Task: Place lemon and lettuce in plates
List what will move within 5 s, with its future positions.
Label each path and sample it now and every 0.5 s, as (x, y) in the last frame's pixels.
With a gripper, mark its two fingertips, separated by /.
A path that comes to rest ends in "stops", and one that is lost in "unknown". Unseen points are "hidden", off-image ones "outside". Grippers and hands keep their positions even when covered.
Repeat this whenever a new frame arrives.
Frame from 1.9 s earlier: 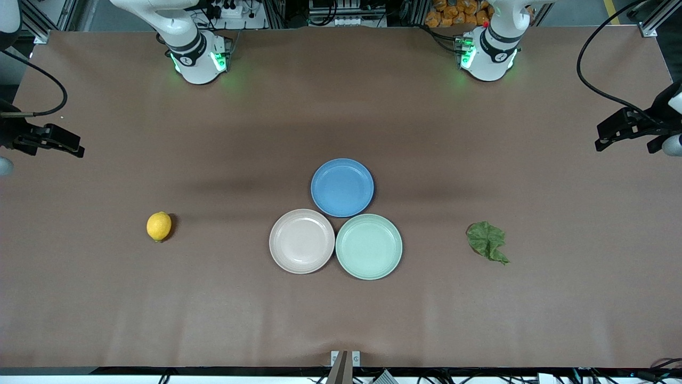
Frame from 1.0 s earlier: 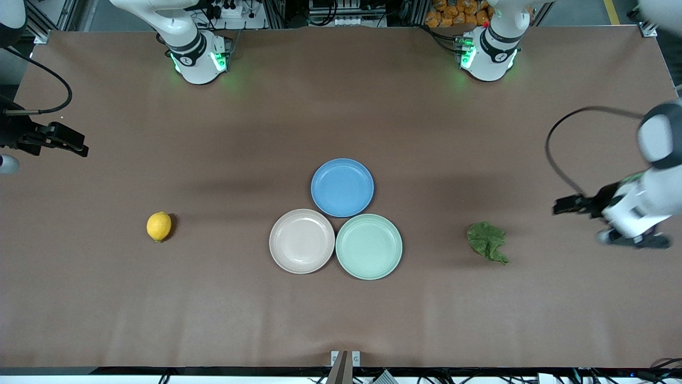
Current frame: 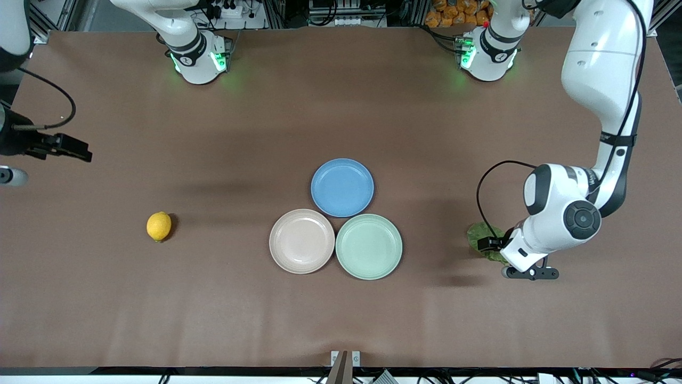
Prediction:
green lettuce leaf: (487, 241) (487, 241) (487, 241) (484, 241) (456, 240) (427, 239) (400, 240) (383, 242) (375, 242) stops
robot's left gripper: (482, 250)/(512, 251) (480, 250)/(509, 251) (481, 247)/(503, 248) (487, 246)/(494, 247) (488, 252)/(489, 252) (448, 246)/(449, 246) (399, 235)/(400, 235) (379, 240)/(379, 240) (367, 240)/(381, 240) (370, 244)/(402, 244) (437, 240)/(475, 240)
robot's right gripper: (48, 156)/(89, 158) (69, 180)/(104, 183) (90, 201)/(123, 204) (114, 213)/(144, 216) (131, 222)/(159, 225) (141, 224)/(167, 227) (145, 226)/(172, 228) (150, 225)/(173, 228) stops

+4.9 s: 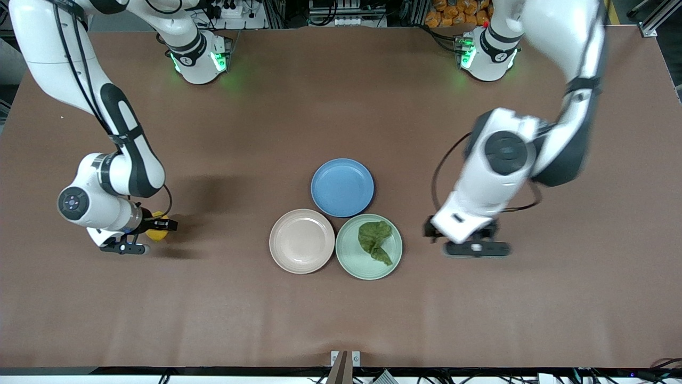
yellow lemon: (158, 226) (159, 226) (187, 229) (219, 230) (251, 231) (276, 233) (292, 234) (302, 234) stops
robot's left gripper: (429, 241)/(466, 241) (497, 220)/(539, 220) (539, 197)/(584, 195) (566, 166)/(612, 162) (568, 152)/(612, 147) (558, 145)/(602, 141) (556, 146)/(600, 142) (556, 147)/(599, 144) (548, 146)/(592, 144) (541, 147)/(585, 145) (541, 147)/(585, 145)
robot's right gripper: (155, 226)/(172, 228) (154, 226)/(172, 227) (180, 231)/(199, 229) (214, 229)/(232, 225) (248, 229)/(266, 225) (273, 232)/(290, 228) (289, 235)/(306, 231) (296, 235)/(313, 231) (290, 239)/(316, 235) stops

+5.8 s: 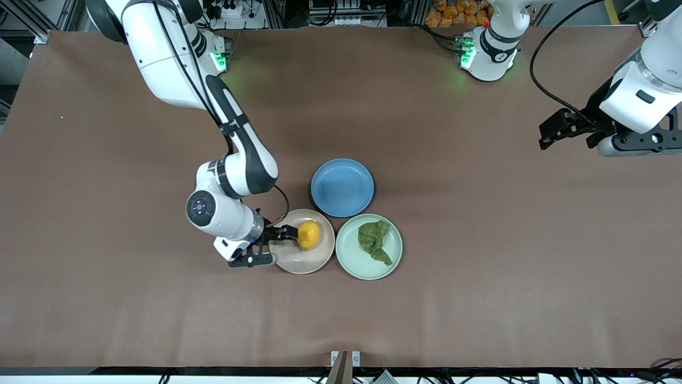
robot's right gripper: (268, 242)/(295, 238) (239, 236)/(266, 234) (207, 233)/(235, 234) (165, 234)/(193, 234) (130, 235)/(159, 234) (103, 233)/(132, 233) (73, 231)/(105, 230) (56, 230)/(90, 229) (51, 221)/(84, 219) (6, 195)/(37, 195) outside/(11, 181)

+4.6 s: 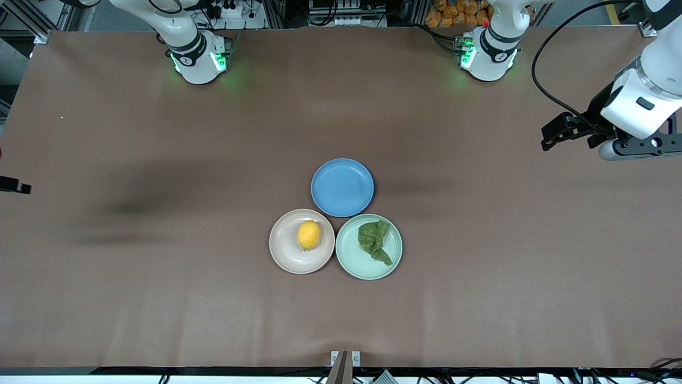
robot's left gripper: (545, 147)/(587, 144) (550, 148)/(592, 145) (550, 148)/(592, 145) (550, 149)/(592, 145) (550, 150)/(592, 147) (547, 152)/(589, 150) (545, 155)/(587, 153) (547, 155)/(588, 153) (546, 155)/(588, 154) (547, 156)/(588, 154) (562, 156)/(604, 154)
robot's right gripper: outside/(31, 191) outside/(10, 179) (18, 174)/(53, 175) (75, 174)/(112, 173) (116, 181)/(153, 177) (140, 192)/(176, 186) (140, 206)/(174, 198) (143, 199)/(176, 193) (126, 196)/(158, 193) (78, 186)/(114, 188) (58, 166)/(96, 170)

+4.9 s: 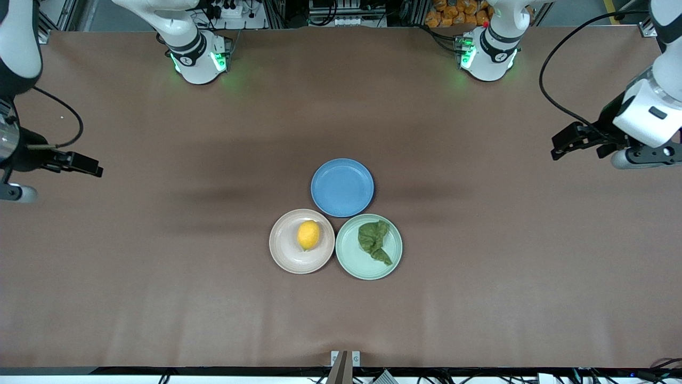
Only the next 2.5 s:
robot's left gripper: (554, 157)/(596, 154) (568, 154)/(611, 152) (568, 154)/(611, 152) (575, 154)/(619, 152) (579, 155)/(624, 152) (582, 154)/(627, 151)
robot's right gripper: (63, 169)/(101, 173) (44, 150)/(84, 154) (34, 133)/(76, 136) stops

